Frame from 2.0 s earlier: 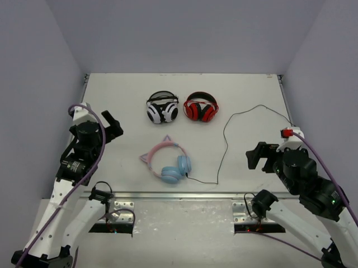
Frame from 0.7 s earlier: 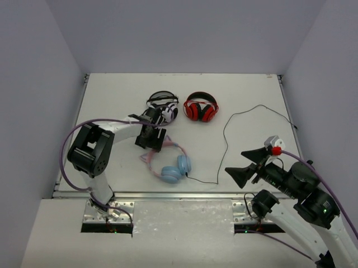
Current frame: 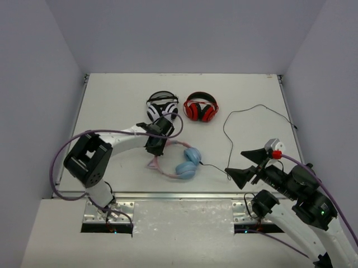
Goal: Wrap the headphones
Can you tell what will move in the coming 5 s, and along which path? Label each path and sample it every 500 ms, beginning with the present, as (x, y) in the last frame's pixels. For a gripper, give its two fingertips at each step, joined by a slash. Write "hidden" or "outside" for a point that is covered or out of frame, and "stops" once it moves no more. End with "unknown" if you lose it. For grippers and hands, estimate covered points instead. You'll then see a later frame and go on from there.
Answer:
pink and blue cat-ear headphones: (176, 159) (167, 146) (158, 137) (150, 129) (156, 133) (174, 152) (186, 165) (187, 170) (187, 172) (182, 166) (188, 162)
thin black headphone cable: (242, 136) (241, 133) (240, 130) (238, 130) (242, 133) (240, 141) (239, 147) (238, 150) (237, 152) (234, 151) (231, 152)
robot's left gripper: (157, 154)/(157, 155) (144, 141)/(145, 141) (130, 134)/(131, 134) (121, 128)/(122, 128) (121, 129)/(122, 129) (156, 142)/(157, 143) (171, 156)/(172, 157) (171, 154)/(171, 155) (170, 154)/(171, 155) (163, 149)/(164, 149) (168, 143)/(169, 143)
robot's right gripper: (226, 168)/(240, 153) (212, 159)/(226, 145) (197, 160)/(207, 141) (195, 154)/(199, 148) (210, 139)/(210, 139) (197, 137)/(197, 137) (194, 144)/(194, 144) (195, 144)/(195, 142) (195, 145)/(195, 145) (192, 147)/(192, 147) (175, 147)/(177, 142)

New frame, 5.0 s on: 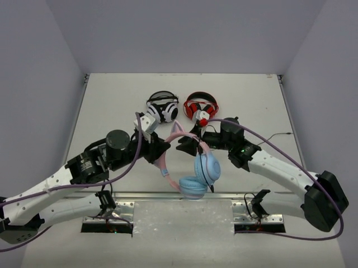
pink and blue cat-ear headphones: (189, 164) (177, 132) (179, 89) (175, 85) (170, 81) (166, 108) (167, 136) (177, 151) (185, 154) (186, 152) (188, 150)
thin black headphone cable: (232, 152) (205, 140) (195, 115) (191, 117) (186, 120) (185, 137) (187, 146) (193, 151) (194, 148) (197, 147) (196, 146)
robot's left gripper: (169, 143)/(169, 144) (152, 116)/(153, 116) (146, 88)/(147, 88) (143, 83)/(144, 83) (142, 91)/(142, 90) (138, 113)/(139, 113) (145, 135)/(146, 135) (154, 142)/(155, 142) (161, 145)/(162, 145) (160, 142)/(162, 142) (161, 135)/(162, 135)
robot's right gripper: (176, 147)/(177, 142) (171, 145)/(171, 145) (174, 156)/(174, 156) (177, 164)/(177, 164) (174, 165)/(174, 165) (173, 159)/(173, 159) (176, 139)/(176, 139) (185, 133)/(185, 133) (199, 115)/(199, 115) (203, 117)/(203, 117) (195, 121)/(196, 120)

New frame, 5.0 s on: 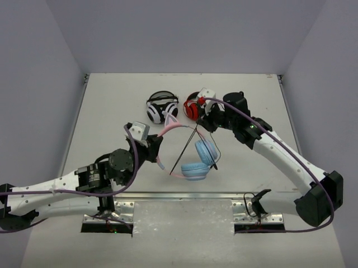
pink and blue cat-ear headphones: (187, 151) (190, 144) (187, 138) (175, 146) (176, 148) (185, 126) (186, 105) (179, 93) (168, 89) (158, 84) (155, 87)
thin black headphone cable: (196, 146) (193, 139) (193, 134) (187, 136) (188, 138) (192, 124) (192, 106) (185, 99) (174, 97) (163, 95) (159, 98)
robot's left gripper: (160, 136)/(162, 136) (161, 124)/(163, 125) (159, 117)/(161, 117) (144, 131)/(146, 131) (148, 132)/(149, 132) (154, 111)/(156, 112) (148, 95)/(149, 96) (139, 89)/(141, 88) (126, 82)/(128, 81) (118, 84)/(120, 83) (123, 89)/(125, 88)
robot's right gripper: (197, 120)/(197, 120) (182, 119)/(183, 118) (175, 121)/(175, 121) (210, 96)/(210, 96) (208, 103)/(208, 103) (181, 127)/(181, 127) (174, 136)/(174, 136) (166, 145)/(166, 145) (155, 159)/(155, 159) (147, 164)/(147, 164) (156, 157)/(156, 157)

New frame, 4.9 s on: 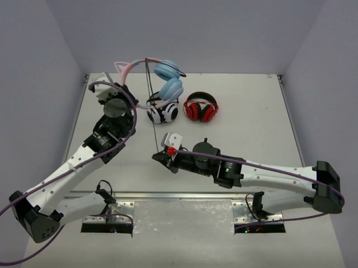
pink and blue cat-ear headphones: (153, 83) (162, 98) (174, 135) (183, 159) (185, 161) (186, 162) (182, 161) (181, 161) (179, 164) (179, 162) (181, 154)
thin black headphone cable: (157, 95) (166, 105) (175, 141) (185, 157) (189, 159) (191, 159) (188, 158) (187, 159) (185, 163) (184, 160) (187, 152)
robot's left gripper: (120, 86)/(122, 85) (131, 97)/(132, 97) (150, 125)/(151, 125) (163, 141)/(164, 141) (170, 144)/(171, 145) (162, 149)/(164, 149) (159, 147)/(160, 147) (158, 145)/(159, 146) (159, 147)/(160, 148) (158, 147)/(159, 147) (161, 138)/(162, 138)
robot's right gripper: (152, 158)/(152, 158) (162, 152)/(162, 152) (164, 153)/(164, 153) (181, 144)/(181, 144) (196, 142)/(196, 142) (197, 137)/(197, 136) (197, 137)/(197, 136) (194, 139)/(195, 135) (195, 148)/(198, 128) (201, 142)/(207, 124) (221, 124)/(237, 116)

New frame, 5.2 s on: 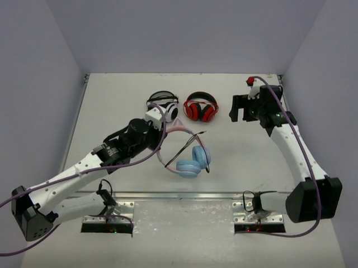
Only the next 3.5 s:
pink and blue cat-ear headphones: (183, 150) (190, 144) (199, 151) (204, 154) stops
thin black headphone cable: (188, 149) (193, 145) (203, 151) (207, 155) stops
robot's left gripper: (165, 133)/(166, 134) (181, 125)/(181, 125) (196, 131)/(196, 132) (204, 134)/(204, 135) (204, 136)/(205, 139) (203, 124)/(207, 129) (130, 112)/(152, 108) (82, 134)/(104, 124)
robot's right gripper: (230, 114)/(249, 111) (236, 119)/(256, 115) (228, 140)/(245, 134) (227, 145)/(242, 138) (226, 146)/(241, 138) (225, 146)/(241, 138) (243, 142)/(264, 142) (249, 146)/(273, 144)

